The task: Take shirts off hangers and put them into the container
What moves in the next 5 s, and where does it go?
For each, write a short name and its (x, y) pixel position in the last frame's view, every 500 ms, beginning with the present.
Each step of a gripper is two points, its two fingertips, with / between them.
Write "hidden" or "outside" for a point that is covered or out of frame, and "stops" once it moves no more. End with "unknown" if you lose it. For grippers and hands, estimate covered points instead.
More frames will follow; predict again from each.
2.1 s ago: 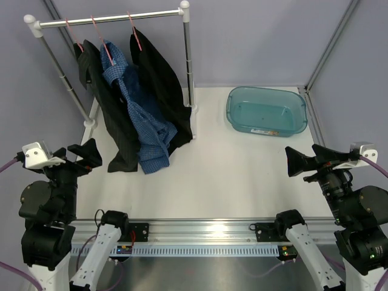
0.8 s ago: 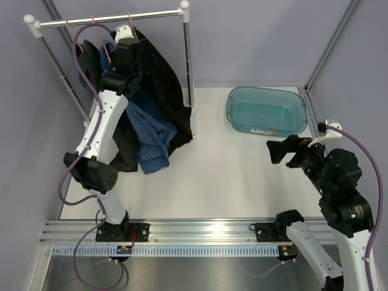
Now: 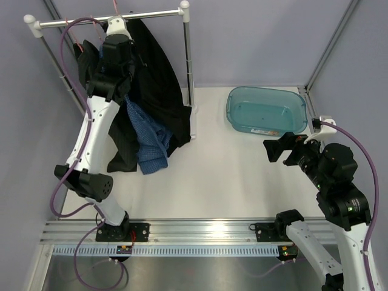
black shirt: (158, 88) (153, 98) (144, 114) (181, 136) (199, 151) (206, 152) (206, 152) (207, 152) (207, 154) (207, 154) (211, 152)
pink hanger: (128, 39) (125, 56) (125, 73) (194, 97) (236, 115) (243, 116) (244, 117) (246, 119) (248, 123) (249, 123) (252, 124)
blue checked shirt: (137, 113) (130, 114) (121, 112) (126, 110) stops
robot's left gripper: (135, 57)/(136, 56) (132, 77)/(133, 77) (130, 99)/(131, 100) (188, 119)/(188, 120) (223, 131)/(223, 132) (229, 131)/(230, 132) (228, 133)/(229, 133) (223, 127)/(229, 134) (216, 116)/(228, 128) (225, 122)/(225, 123) (217, 118)/(217, 119)
robot's right gripper: (265, 140)/(287, 139) (267, 141)/(290, 139) (272, 139)/(295, 134) (264, 133)/(286, 125) (247, 119)/(263, 112) (229, 109)/(243, 103) (232, 104)/(240, 100) (238, 102)/(238, 102) (242, 102)/(242, 102) (243, 102)/(243, 102) (252, 104)/(252, 104)

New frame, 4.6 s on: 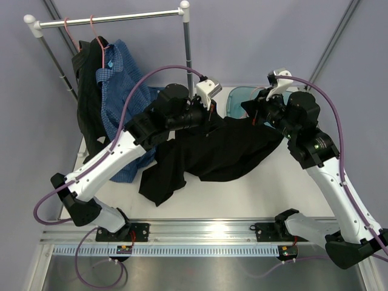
black shirt: (207, 154) (212, 152) (213, 154) (216, 156) (220, 157) (224, 159) (224, 165) (223, 168) stops
pink hanger: (249, 124) (253, 124) (255, 125) (252, 127) (252, 128) (251, 129) (248, 132) (245, 135) (243, 136) (235, 136) (223, 134)
robot's left gripper: (225, 122)/(225, 122) (210, 118)/(210, 118) (193, 129)/(193, 129) (196, 142)/(196, 142) (198, 146)/(198, 146) (198, 151)/(198, 151) (182, 141)/(196, 158) (184, 124)/(198, 144) (209, 134)/(216, 146) (213, 143)/(213, 144) (198, 145)/(199, 145)
robot's right gripper: (244, 103)/(244, 103) (255, 104)/(255, 104) (259, 105)/(259, 105) (263, 106)/(263, 106) (265, 106)/(265, 106) (269, 105)/(269, 105) (268, 106)/(268, 106) (256, 110)/(256, 110) (251, 111)/(251, 111) (250, 112)/(250, 112) (240, 120)/(260, 111)

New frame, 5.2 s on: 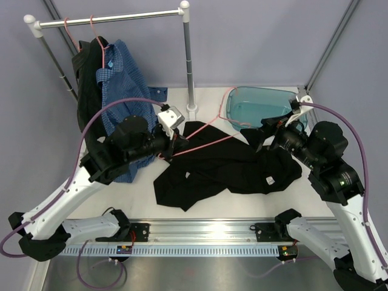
black shirt: (222, 168) (222, 168) (222, 168) (222, 168) (222, 168) (222, 168) (222, 168) (218, 166) (215, 161) (222, 144) (241, 117)
pink hanger: (212, 127) (151, 98) (131, 66) (144, 58) (151, 54) (153, 54) (154, 55) (155, 57) (156, 56) stops
robot's left gripper: (188, 141)/(188, 141) (143, 120)/(144, 120) (129, 87)/(129, 87) (140, 71)/(140, 71) (142, 79)/(151, 79) (121, 80)/(147, 79) (110, 110)/(136, 109) (113, 118)/(139, 118) (112, 117)/(139, 118) stops
robot's right gripper: (242, 129)/(262, 120) (247, 136)/(267, 127) (247, 141)/(267, 133) (247, 142)/(267, 134) (244, 145)/(264, 139) (235, 147)/(255, 146) (228, 159)/(248, 162) (230, 162)/(240, 166) (236, 159)/(236, 159) (245, 114)/(245, 114) (258, 76)/(258, 76)

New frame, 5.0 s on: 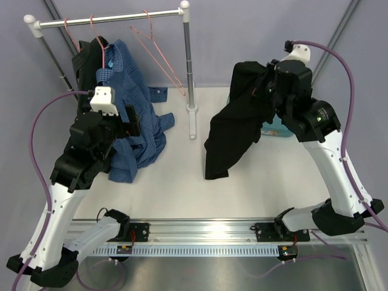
black shirt: (239, 118) (259, 95) (262, 108) (253, 121) (253, 125) (253, 125) (253, 125) (254, 125) (256, 121) (258, 112) (261, 106)
robot's left gripper: (112, 115)/(139, 116) (113, 118)/(139, 118) (115, 121)/(140, 122) (115, 122)/(141, 123) (118, 123)/(143, 124) (120, 120)/(145, 120) (120, 118)/(145, 118) (119, 118)/(144, 119) (118, 118)/(143, 119) stops
robot's right gripper: (257, 79)/(257, 79) (289, 53)/(289, 53) (285, 66)/(285, 66) (270, 99)/(270, 99) (267, 111)/(279, 119) (262, 100)/(281, 109) (248, 141)/(266, 150) (250, 145)/(258, 150) (257, 133)/(257, 133) (264, 84)/(264, 84) (277, 73)/(277, 73)

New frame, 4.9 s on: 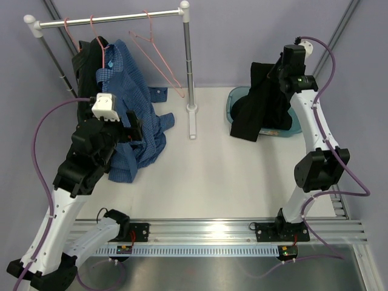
black shirt: (261, 105) (260, 110) (259, 114) (259, 116) (259, 116) (259, 116) (259, 109) (261, 110) stops
robot's right gripper: (274, 73)/(274, 73) (276, 104)/(276, 104) (269, 109)/(282, 117) (255, 118)/(271, 127) (243, 139)/(257, 147) (248, 141)/(249, 141) (259, 98)/(259, 98) (266, 97)/(266, 97) (255, 123)/(255, 123) (258, 106)/(262, 109) (250, 115)/(255, 118)

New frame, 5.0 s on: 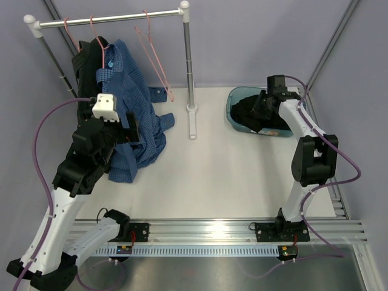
blue checked shirt: (132, 113) (132, 113) (132, 113) (132, 113) (132, 113) (132, 113) (132, 113) (132, 113) (132, 112) (129, 109) (136, 131)
pink hanger: (105, 61) (105, 61) (105, 61) (105, 61) (105, 61) (105, 61) (105, 61) (105, 61) (105, 58) (103, 54) (122, 92)
robot's left gripper: (111, 120)/(137, 121) (110, 121)/(136, 121) (110, 121)/(137, 121) (111, 115)/(138, 115) (105, 98)/(133, 96) (88, 88)/(116, 83) (96, 88)/(112, 84) (106, 87)/(111, 86) (109, 84)/(110, 84) (101, 83)/(102, 83) (121, 126)/(121, 126)
robot's right gripper: (251, 114)/(255, 116) (246, 122)/(250, 124) (248, 118)/(254, 121) (263, 80)/(280, 88) (276, 103)/(297, 112) (276, 125)/(297, 131) (274, 128)/(296, 134) (273, 128)/(295, 134) (270, 130)/(291, 136) (269, 132)/(290, 137) (264, 128)/(285, 133)

